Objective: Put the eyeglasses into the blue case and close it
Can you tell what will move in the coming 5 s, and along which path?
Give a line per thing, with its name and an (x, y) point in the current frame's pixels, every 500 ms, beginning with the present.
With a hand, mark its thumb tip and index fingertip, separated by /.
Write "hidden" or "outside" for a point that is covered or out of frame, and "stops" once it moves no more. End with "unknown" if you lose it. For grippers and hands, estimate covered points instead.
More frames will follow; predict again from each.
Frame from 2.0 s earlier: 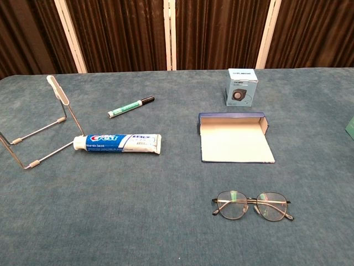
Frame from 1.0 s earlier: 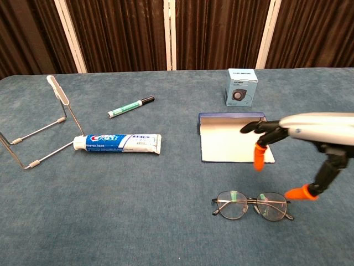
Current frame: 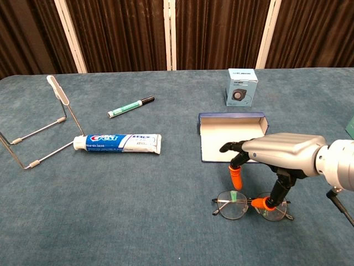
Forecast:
wire-rimmed eyeglasses: (253, 206) (253, 206) (253, 207) (254, 211) (249, 204) (232, 161) (230, 127) (238, 125) (236, 130) stops
robot hand: (253, 203)/(238, 188) (254, 205)/(241, 191) (257, 211)/(246, 199) (253, 212)/(248, 204) (247, 202)/(246, 197) (232, 158)/(232, 153) (230, 125)/(230, 121) (237, 123)/(237, 119) (237, 126)/(231, 117) (232, 135)/(207, 91) (216, 137)/(193, 96)

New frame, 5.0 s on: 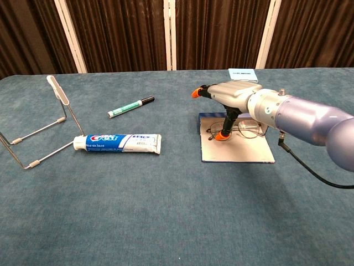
wire-rimmed eyeglasses: (236, 130) (238, 126) (237, 126) (237, 126) (237, 126) (237, 126) (237, 126) (236, 125) (232, 120) (230, 119) (231, 131)
blue glasses case: (235, 137) (236, 137) (236, 137) (236, 137) (236, 137) (236, 137) (235, 137) (235, 136) (230, 126) (228, 121) (231, 133)
robot hand: (216, 137)/(193, 96) (224, 130)/(203, 89) (231, 133)/(206, 91) (241, 146)/(211, 106) (243, 160)/(220, 134) (245, 163)/(224, 142) (244, 164)/(224, 145) (243, 163)/(223, 145) (240, 147)/(226, 135) (238, 131)/(228, 123) (247, 140)/(243, 135)

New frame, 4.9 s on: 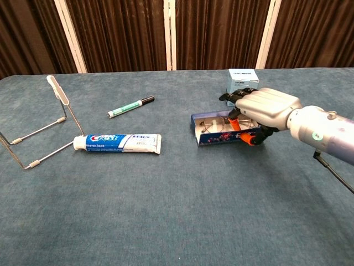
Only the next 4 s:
wire-rimmed eyeglasses: (227, 124) (246, 159) (237, 170) hidden hidden hidden hidden hidden hidden
blue glasses case: (226, 127) (247, 158) (238, 168) (235, 170) (234, 171) (235, 172) (238, 176) (241, 173) (241, 173)
robot hand: (242, 136)/(238, 130) (267, 156)/(261, 150) (258, 155)/(250, 151) (249, 160)/(210, 123) (259, 168)/(203, 120) (264, 183)/(211, 146) (252, 186)/(222, 168) (261, 188)/(205, 149) (308, 138)/(258, 76)

